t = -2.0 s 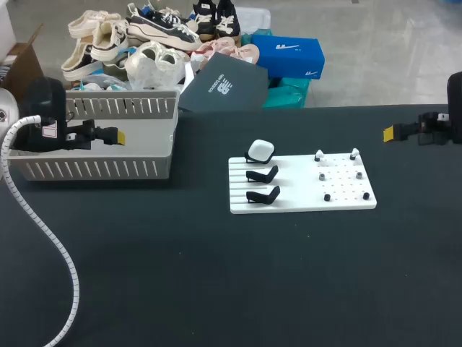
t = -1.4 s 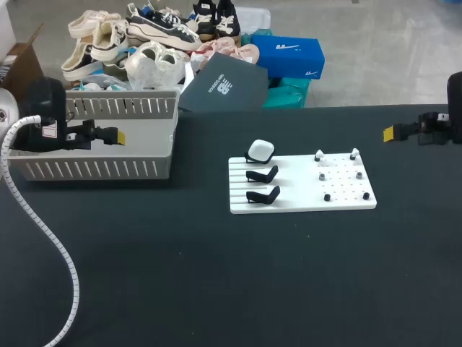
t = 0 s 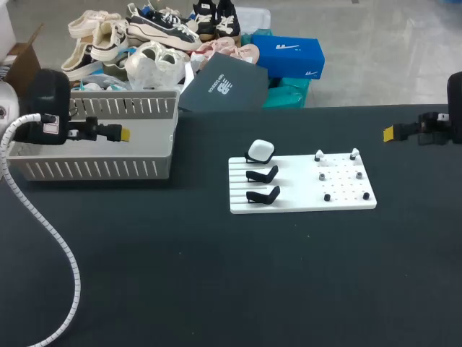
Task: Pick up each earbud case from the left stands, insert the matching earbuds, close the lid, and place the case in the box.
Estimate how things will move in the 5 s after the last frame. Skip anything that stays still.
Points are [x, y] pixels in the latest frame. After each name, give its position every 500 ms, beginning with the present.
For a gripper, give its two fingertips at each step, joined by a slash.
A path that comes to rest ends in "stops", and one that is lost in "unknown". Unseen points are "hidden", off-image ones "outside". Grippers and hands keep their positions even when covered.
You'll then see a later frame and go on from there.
robot's left gripper: [96, 137]/[128, 137] [111, 117]/[137, 130] [136, 104]/[149, 132] [155, 107]/[162, 134] [178, 116]/[178, 142] [206, 124]/[207, 149] [228, 131]/[232, 150] [238, 139]/[241, 153] [246, 142]/[249, 155] [251, 146]/[254, 157] [254, 146]/[256, 157]

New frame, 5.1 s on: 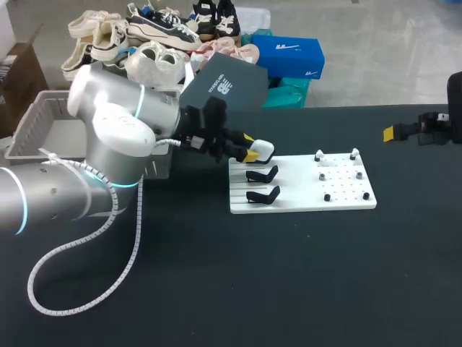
white earbud case: [261, 150] [261, 150] [261, 148] [253, 128] [247, 127] [241, 131] [241, 134] [241, 136] [244, 140] [261, 150] [272, 157]
robot's left gripper: [254, 147]/[257, 158] [256, 149]/[258, 156] [256, 148]/[257, 155] [251, 130]/[251, 137] [240, 119]/[239, 126] [237, 131]/[237, 139] [237, 138]/[237, 146] [236, 138]/[237, 146] [240, 140]/[241, 148] [256, 149]/[257, 157] [269, 156]/[270, 165]
robot's right gripper: [388, 138]/[419, 140] [388, 138]/[419, 140] [388, 138]/[419, 140] [388, 138]/[419, 140] [388, 138]/[419, 140] [388, 138]/[419, 140] [388, 138]/[419, 140] [388, 138]/[419, 140] [384, 145]/[415, 146] [366, 160]/[397, 156] [342, 166]/[373, 157]

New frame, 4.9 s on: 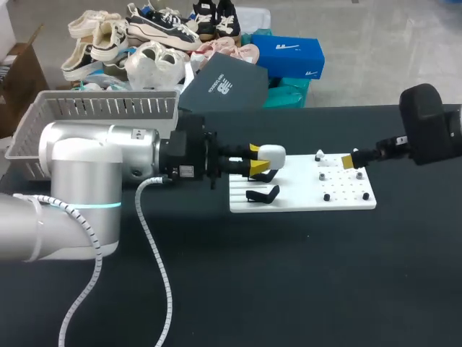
robot's right gripper: [347, 164]/[377, 156] [325, 173]/[356, 163] [293, 169]/[324, 158] [281, 167]/[313, 156] [280, 165]/[313, 155] [280, 163]/[314, 154] [280, 157]/[314, 148] [297, 136]/[330, 124] [342, 145]/[378, 131] [344, 154]/[377, 139] [352, 154]/[370, 146]

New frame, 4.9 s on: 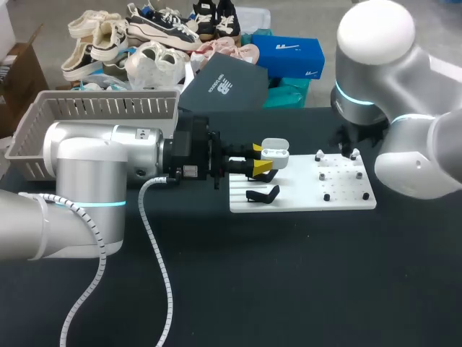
white earbud: [355, 153] [355, 153] [355, 153] [356, 153] [356, 153] [356, 152] [350, 140] [339, 133] [316, 134] hidden hidden
robot's right gripper: [349, 153]/[371, 143] [354, 156]/[369, 149] [353, 156]/[366, 150] [354, 156]/[365, 151] [354, 156]/[363, 152] [355, 155]/[361, 152] [349, 143]/[355, 140] [340, 136]/[347, 132] [317, 138]/[324, 135] [298, 142]/[306, 138] [303, 144]/[311, 141]

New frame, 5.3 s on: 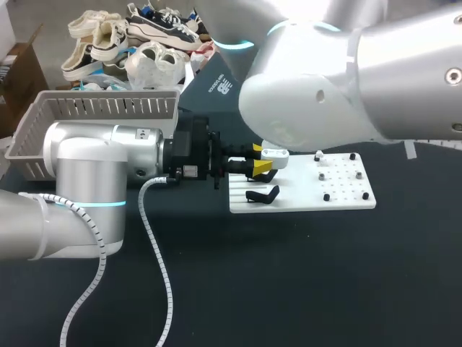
white earbud: hidden hidden [295, 142] [288, 139] [291, 139] [285, 138] [282, 143] [280, 146] [279, 147] stops
robot's right gripper: [304, 146]/[312, 144] [296, 145]/[304, 144] [301, 141]/[308, 141] [288, 140]/[296, 140] [291, 141]/[298, 142] [286, 138]/[292, 139] [283, 142]/[289, 143] [281, 146]/[288, 147] stops

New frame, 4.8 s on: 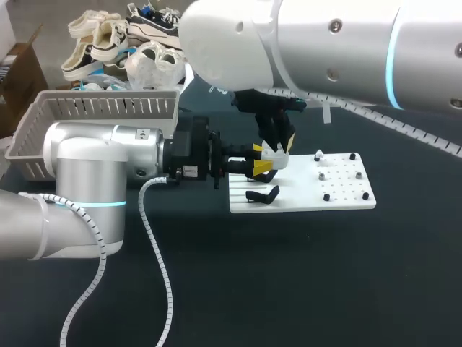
robot's right gripper: [281, 150]/[288, 151] [282, 151]/[289, 152] [280, 153]/[290, 154] [277, 144]/[292, 147] [302, 124]/[321, 128] [334, 117]/[360, 121] [329, 123]/[355, 128] [322, 137]/[344, 143] [319, 145]/[338, 151] [315, 152]/[332, 158] [314, 153]/[328, 159]

